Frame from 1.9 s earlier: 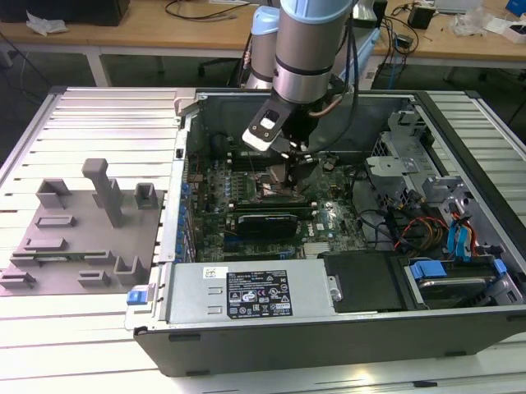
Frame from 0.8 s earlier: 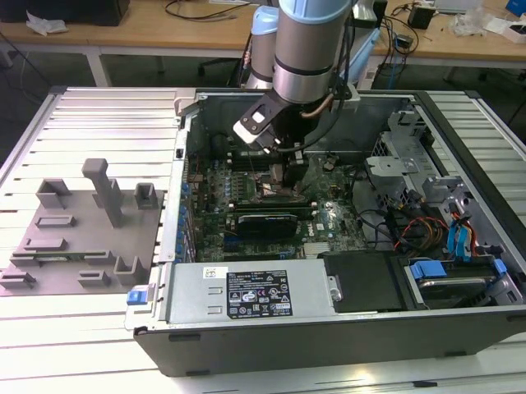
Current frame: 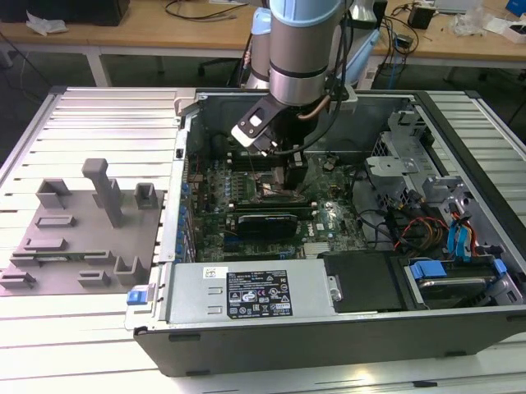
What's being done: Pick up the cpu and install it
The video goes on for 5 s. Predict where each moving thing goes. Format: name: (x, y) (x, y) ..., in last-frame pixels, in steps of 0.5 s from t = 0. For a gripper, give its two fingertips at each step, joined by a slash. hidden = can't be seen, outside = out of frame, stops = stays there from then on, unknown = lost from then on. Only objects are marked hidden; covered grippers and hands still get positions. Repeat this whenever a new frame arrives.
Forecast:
square silver CPU: (283, 175) (283, 176) (282, 177) (281, 178) (280, 178) (279, 179) (279, 180) (278, 181) stops
gripper: (288, 189)/(284, 171) (286, 189)/(283, 171) (284, 190)/(281, 171) (284, 191)/(280, 173) (282, 190)/(278, 172) (280, 191)/(276, 173) (279, 193)/(276, 175) (279, 195)/(275, 177) stops

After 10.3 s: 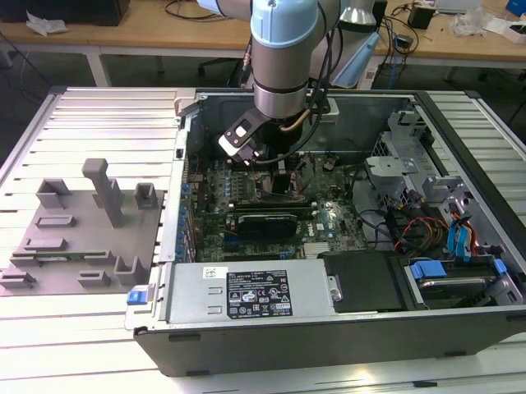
gripper: (277, 195)/(274, 175) (277, 194)/(275, 174) (277, 192)/(275, 176) (276, 186)/(276, 184) stops

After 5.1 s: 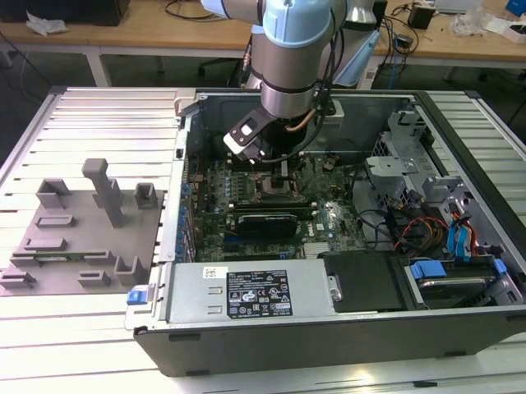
gripper: (276, 186)/(276, 186) (277, 177)/(277, 177) (279, 167)/(279, 167) (279, 165)/(279, 165) (279, 165)/(279, 165) (279, 165)/(279, 165) (279, 162)/(279, 162) (280, 157)/(280, 157) (282, 156)/(282, 155) (289, 156)/(289, 155) (293, 156)/(293, 155)

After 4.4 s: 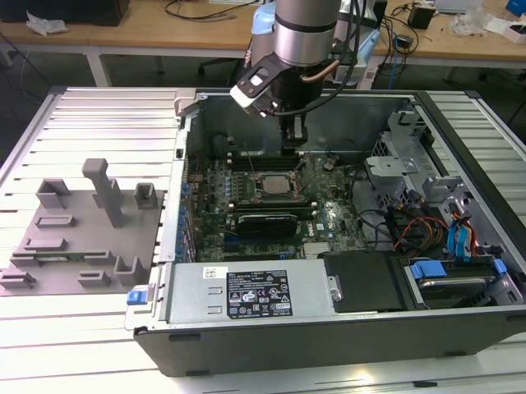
gripper: (288, 156)/(288, 155) (292, 156)/(292, 155) (299, 156)/(298, 155) (311, 156)/(311, 155) (321, 156)/(321, 155) (328, 159)/(328, 159) (327, 166)/(327, 166) (326, 168)/(326, 167) (325, 168)/(325, 167) (321, 167)/(321, 167) (316, 167)/(316, 167)

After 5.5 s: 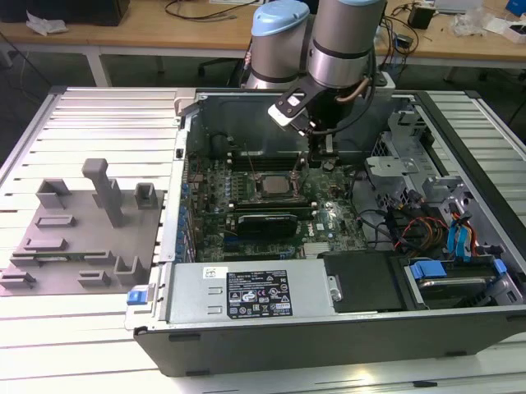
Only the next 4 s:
metal CPU socket cover: (296, 168) (287, 176) (278, 183) stops
gripper: (312, 167)/(312, 167) (306, 167)/(306, 167) (302, 167)/(301, 167) (301, 167)/(301, 167) (299, 167)/(299, 167) (297, 168)/(297, 167) (292, 169)/(292, 169) (287, 171)/(287, 171) (282, 173)/(282, 173)

